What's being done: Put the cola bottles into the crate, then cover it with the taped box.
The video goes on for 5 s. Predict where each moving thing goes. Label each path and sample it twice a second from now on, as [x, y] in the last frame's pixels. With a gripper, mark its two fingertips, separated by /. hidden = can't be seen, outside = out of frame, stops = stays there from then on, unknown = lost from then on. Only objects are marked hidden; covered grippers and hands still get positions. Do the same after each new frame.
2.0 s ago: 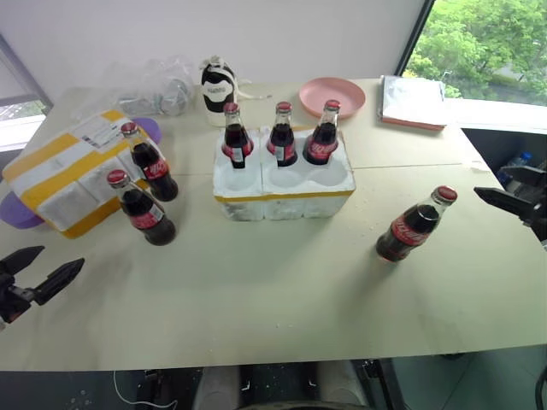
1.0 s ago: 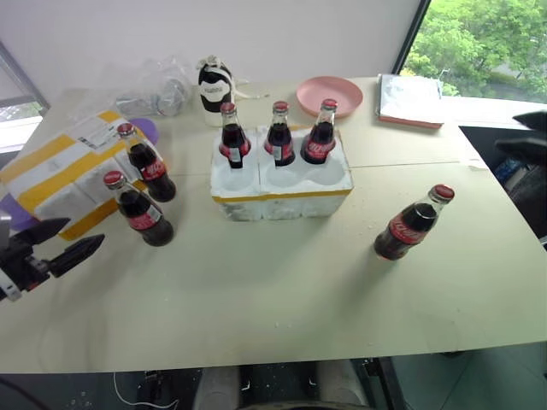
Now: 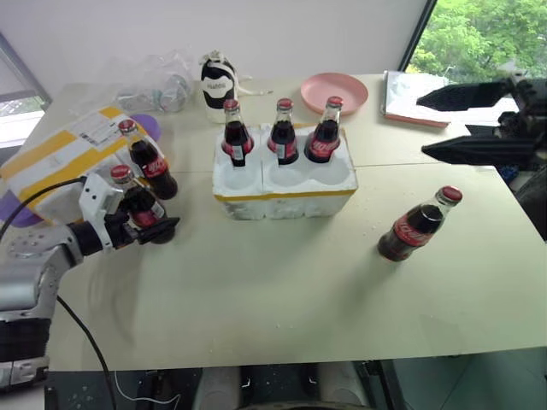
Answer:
glass cola bottle: [145, 209] [173, 180] [232, 104] [303, 130] [302, 149] [291, 170] stops
glass cola bottle: [154, 161] [154, 161] [154, 161] [154, 161] [154, 161] [154, 161] [154, 161] [154, 161] [154, 161] [176, 104] [238, 114]
left gripper: [154, 198]/[179, 219] [186, 177]/[207, 194] [255, 115]/[274, 137] [325, 139]/[340, 159] [313, 153]/[323, 170] [278, 132]/[300, 164] [139, 163]/[178, 182] [145, 155]/[174, 167] [158, 149]/[183, 158] [187, 100]/[211, 116] [255, 118]/[272, 137]
right gripper: [416, 102]/[421, 149] [412, 113]/[415, 159] [411, 126]/[407, 167] [413, 131]/[399, 167] [420, 132]/[402, 164] [415, 126]/[395, 155] [410, 126]/[391, 154] [409, 121]/[389, 150] [413, 119]/[391, 148] [415, 120]/[393, 148] [423, 125]/[398, 152]

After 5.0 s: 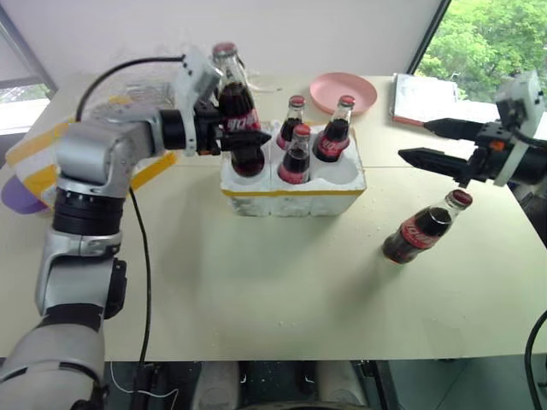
glass cola bottle: [238, 114] [248, 148] [244, 171] stops
glass cola bottle: [419, 228] [419, 228] [419, 228] [419, 228] [419, 228] [419, 228] [419, 228] [429, 204] [453, 145] [382, 125] [350, 147]
left gripper: [255, 118]/[272, 137] [258, 151]/[273, 168] [256, 143]/[274, 173] [251, 156]/[263, 191] [246, 170]/[252, 210] [255, 168]/[263, 206] [261, 167]/[269, 205] [263, 166]/[272, 206] [263, 165]/[273, 204] [250, 162]/[263, 200] [237, 155]/[254, 193]
right gripper: [423, 125]/[398, 152] [423, 128]/[399, 154] [421, 127]/[398, 155] outside outside [478, 241]/[445, 261] [440, 225]/[409, 241] [428, 194]/[401, 209] [439, 133]/[416, 149] [373, 118]/[349, 133] [344, 139]/[323, 157]

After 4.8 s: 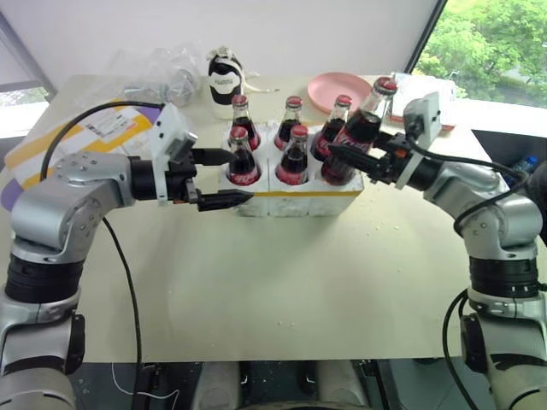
glass cola bottle: [357, 136] [339, 163] [335, 169] stops
foam box with yellow tape: [87, 167] [87, 167] [87, 167] [87, 167] [87, 167] [87, 167] [87, 160] [90, 110] [181, 41] [279, 58] [305, 110]
left gripper: [238, 156]/[254, 195] [236, 154]/[255, 191] [201, 125]/[227, 161] [67, 182]/[88, 217] [18, 204]/[39, 235] [28, 198]/[47, 222] [32, 192]/[46, 208] [22, 142]/[32, 153] [80, 42]/[87, 55] [173, 38]/[175, 53] [204, 89]/[207, 110]
right gripper: [350, 129]/[327, 146] [333, 155]/[316, 173] [373, 151]/[354, 179] [389, 127]/[377, 165] [397, 108]/[385, 151] [403, 106]/[389, 148] [408, 111]/[394, 153] [416, 117]/[401, 157] [428, 122]/[410, 160] [436, 123]/[416, 160] [443, 123]/[421, 158]

